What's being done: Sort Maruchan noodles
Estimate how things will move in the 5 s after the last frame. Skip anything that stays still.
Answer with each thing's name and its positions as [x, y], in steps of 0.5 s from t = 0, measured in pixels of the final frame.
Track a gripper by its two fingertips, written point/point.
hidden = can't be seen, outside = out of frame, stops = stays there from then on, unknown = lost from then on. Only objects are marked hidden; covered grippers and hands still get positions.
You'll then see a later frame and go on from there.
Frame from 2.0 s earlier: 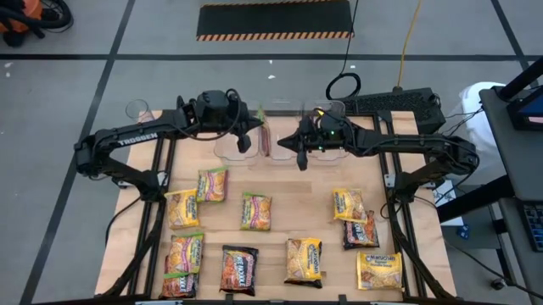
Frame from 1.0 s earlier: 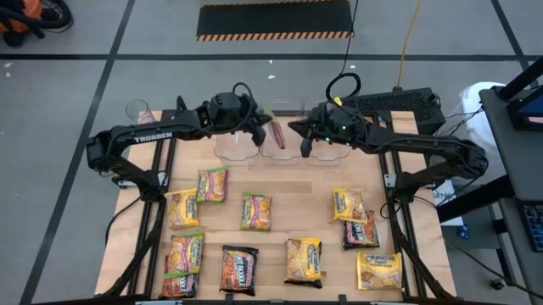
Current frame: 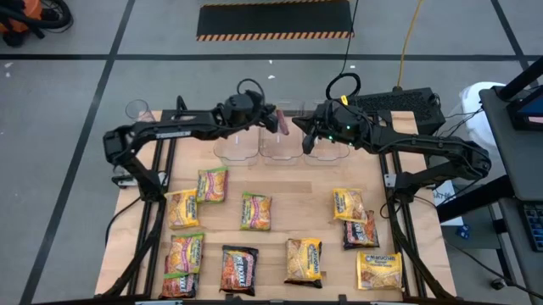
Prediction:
robot's right gripper: [292, 119]/[292, 119] [292, 119]/[292, 119] [293, 118]/[293, 118] [294, 117]/[294, 117] [305, 110]/[305, 110] [311, 110]/[311, 110] [311, 111]/[311, 111] [307, 123]/[307, 123] [299, 130]/[299, 130] stops

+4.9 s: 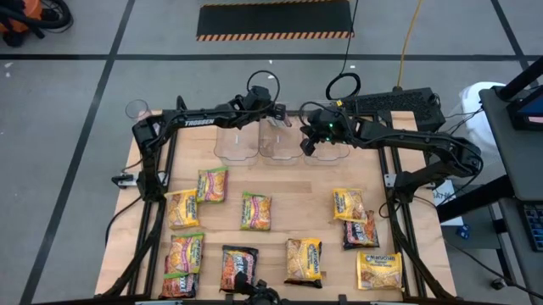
robot's left gripper: [274, 103]/[274, 103] [276, 100]/[277, 100] [278, 99]/[279, 100] [279, 98]/[281, 98] [284, 102]/[286, 102] [275, 112]/[276, 114] [239, 147]/[240, 149] [223, 173]/[222, 176] [221, 186]/[220, 189] stops
robot's right gripper: [300, 128]/[300, 128] [299, 130]/[299, 130] [299, 130]/[299, 130] [299, 131]/[299, 131] [301, 126]/[301, 126] [324, 124]/[324, 124] [322, 150]/[322, 150] [322, 168]/[322, 168] [324, 182]/[324, 181] [324, 217]/[324, 214] [317, 238]/[317, 234]

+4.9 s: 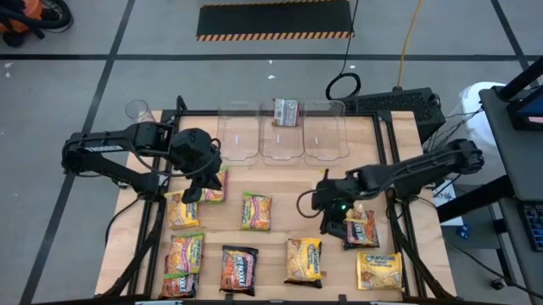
yellow Maruchan noodle packet: [304, 259] [304, 259] [304, 259] [304, 259] [304, 259] [304, 259] [304, 259] [304, 259] [303, 255] [302, 250] [301, 246]
robot's right gripper: [320, 235]/[320, 232] [314, 241]/[314, 238] [314, 243]/[314, 240] [312, 243]/[312, 240] [309, 238]/[309, 235] [316, 243]/[316, 240] [316, 243]/[316, 240] [313, 245]/[312, 243] [312, 244]/[312, 244] [306, 233]/[306, 233] [305, 227]/[305, 227]

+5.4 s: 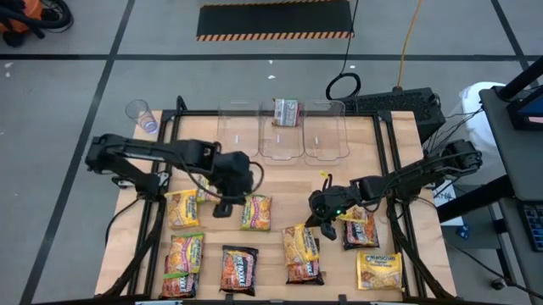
yellow Maruchan noodle packet: [300, 245] [300, 245] [300, 245] [300, 245] [300, 244] [300, 244] [300, 244] [300, 244] [300, 244] [300, 242] [301, 229]
robot's left gripper: [246, 203]/[245, 206] [259, 205]/[258, 207] [272, 215]/[271, 217] [277, 218]/[276, 220] [277, 218]/[276, 221] [278, 224]/[277, 226] [279, 227]/[277, 230] [278, 230]/[276, 232] [280, 231]/[278, 232] [279, 233]/[279, 233] [284, 220]/[284, 220]

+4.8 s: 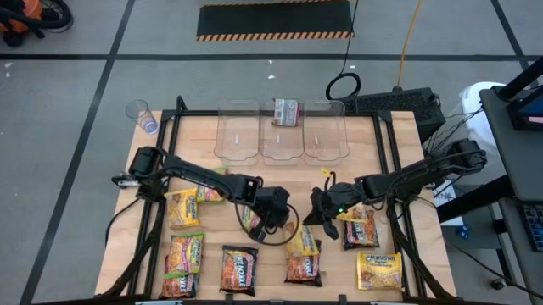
yellow Maruchan noodle packet: [300, 239] [302, 214] [307, 210] [312, 194] [315, 171] [317, 154] [315, 147] [320, 143] [321, 137] [322, 138] [316, 124]
robot's left gripper: [282, 226]/[282, 226] [294, 213]/[294, 213] [302, 200]/[302, 200] [313, 187]/[313, 187] [317, 171]/[317, 171] [316, 151]/[316, 151] [315, 137]/[315, 137] [315, 130]/[315, 130] [317, 127]/[317, 127] [315, 127]/[315, 127] [311, 115]/[311, 115]
robot's right gripper: [302, 223]/[302, 223] [308, 211]/[308, 211] [308, 205]/[308, 205] [313, 193]/[313, 193] [320, 170]/[320, 170] [322, 153]/[322, 153] [325, 139]/[325, 139] [331, 129]/[331, 129] [334, 125]/[334, 125] [335, 126]/[335, 126] [337, 118]/[337, 118]

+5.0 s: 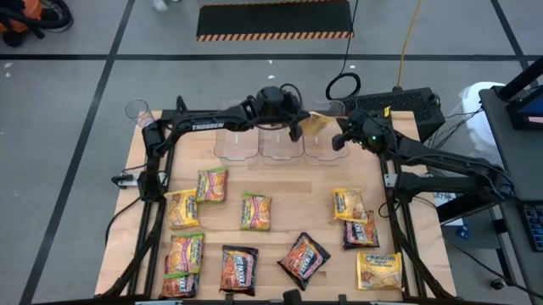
yellow Maruchan noodle packet: [316, 124] [315, 123] [317, 120] [321, 116] [324, 112] [326, 122] [324, 115] stops
robot's left gripper: [311, 115]/[311, 115] [311, 114]/[311, 114] [313, 118]/[313, 118] [317, 110]/[317, 110] [325, 100]/[325, 100] [329, 111]/[329, 111] [324, 104]/[324, 104] [325, 107]/[325, 107] [325, 112]/[325, 112] [324, 106]/[324, 106] [324, 107]/[324, 107]
robot's right gripper: [337, 118]/[337, 118] [341, 112]/[341, 112] [346, 108]/[346, 108] [349, 107]/[349, 107] [348, 108]/[348, 108] [357, 105]/[357, 105] [357, 105]/[357, 105] [357, 105]/[357, 105] [356, 106]/[356, 106] [355, 107]/[355, 107] [351, 119]/[351, 119]

